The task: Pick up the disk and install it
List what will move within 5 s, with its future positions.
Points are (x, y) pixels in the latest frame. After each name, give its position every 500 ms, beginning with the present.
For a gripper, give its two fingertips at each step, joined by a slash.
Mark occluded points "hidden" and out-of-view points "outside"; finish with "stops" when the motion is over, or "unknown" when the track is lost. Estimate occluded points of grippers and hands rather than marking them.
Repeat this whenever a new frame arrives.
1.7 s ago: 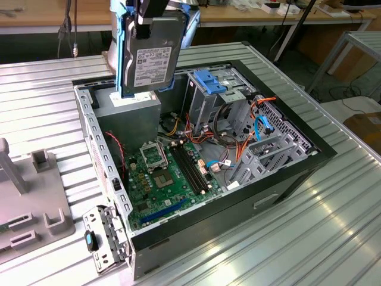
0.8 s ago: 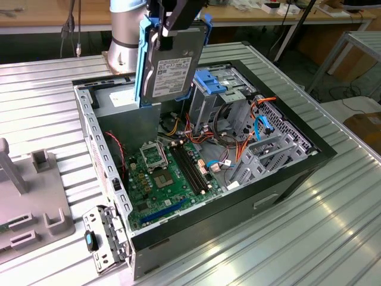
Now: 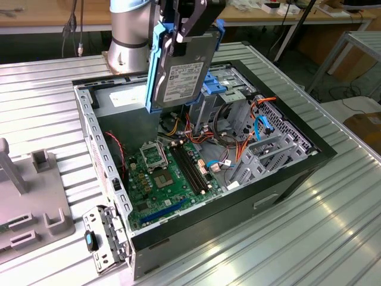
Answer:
hard disk in blue caddy: (182, 67) (191, 76) (197, 82) (197, 83) (198, 84) (199, 84) (200, 84) (210, 87) (220, 91) (234, 88) (247, 85)
gripper: (168, 43)/(177, 54) (177, 52)/(186, 64) (183, 59)/(192, 71) (182, 61)/(192, 73) (182, 61)/(192, 73) (182, 61)/(192, 73) (185, 61)/(195, 73) (197, 70)/(207, 82) (213, 68)/(223, 80) (227, 66)/(238, 78) (242, 64)/(253, 75)

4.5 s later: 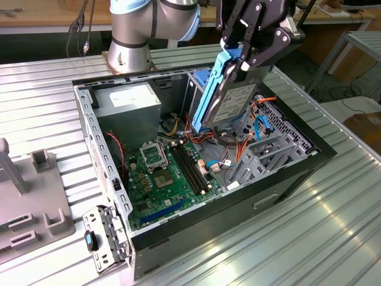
hard disk in blue caddy: (234, 88) (247, 85) (257, 83) (264, 82) (277, 90) (286, 97) (289, 103) (291, 109) (293, 113) stops
gripper: (227, 66)/(238, 78) (242, 64)/(253, 75) (253, 62)/(264, 73) (260, 61)/(271, 72) (266, 60)/(277, 71) (291, 78)/(303, 90) (296, 88)/(308, 100) (297, 91)/(309, 103) (296, 93)/(308, 105) (295, 95)/(307, 107) (294, 97)/(306, 108)

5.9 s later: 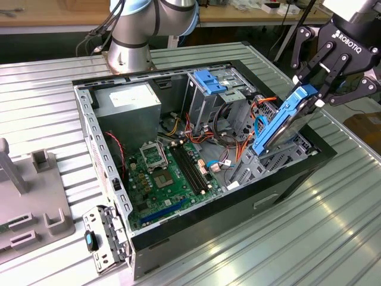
hard disk in blue caddy: (291, 117) (289, 118) (288, 118) (287, 120) (284, 123) (281, 127) (278, 132) (276, 136) (272, 140) (268, 144) (266, 146)
gripper: (294, 97)/(305, 109) (293, 97)/(304, 109) (290, 98)/(301, 109) (290, 99)/(300, 111) (288, 104)/(298, 115) (283, 110)/(294, 122) (279, 116)/(289, 127) (279, 118)/(289, 129) (276, 123)/(286, 134) (271, 129)/(280, 140) (269, 132)/(278, 142)

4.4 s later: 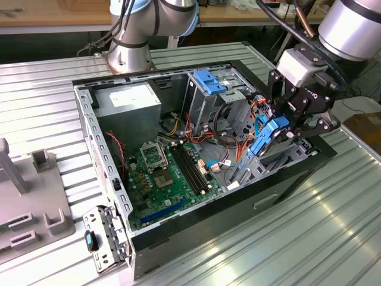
hard disk in blue caddy: (268, 144) (266, 146) (263, 151) (257, 161) stops
gripper: (271, 128)/(281, 139) (269, 132)/(278, 142) (268, 130)/(280, 144) (266, 127)/(283, 146) (266, 127)/(283, 146) (266, 127)/(283, 146) (266, 127)/(283, 146) (270, 126)/(286, 144) (274, 123)/(290, 141) stops

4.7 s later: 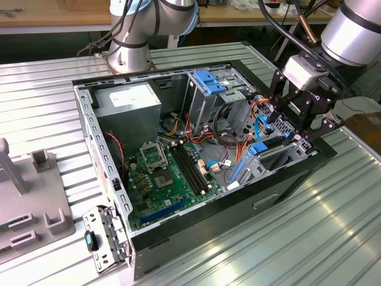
gripper: (274, 122)/(290, 140) (274, 122)/(290, 140) (274, 122)/(290, 139) (277, 121)/(293, 138) (277, 121)/(293, 138) (278, 120)/(295, 138) (283, 117)/(299, 134) (286, 115)/(303, 131) stops

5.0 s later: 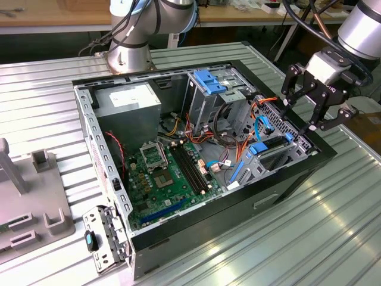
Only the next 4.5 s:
gripper: (287, 115)/(304, 131) (287, 115)/(304, 131) (285, 114)/(303, 130) (284, 114)/(302, 128) (282, 112)/(301, 126) (280, 111)/(299, 125) (280, 111)/(299, 125) (280, 111)/(299, 125) (279, 110)/(298, 123) (277, 108)/(296, 121)

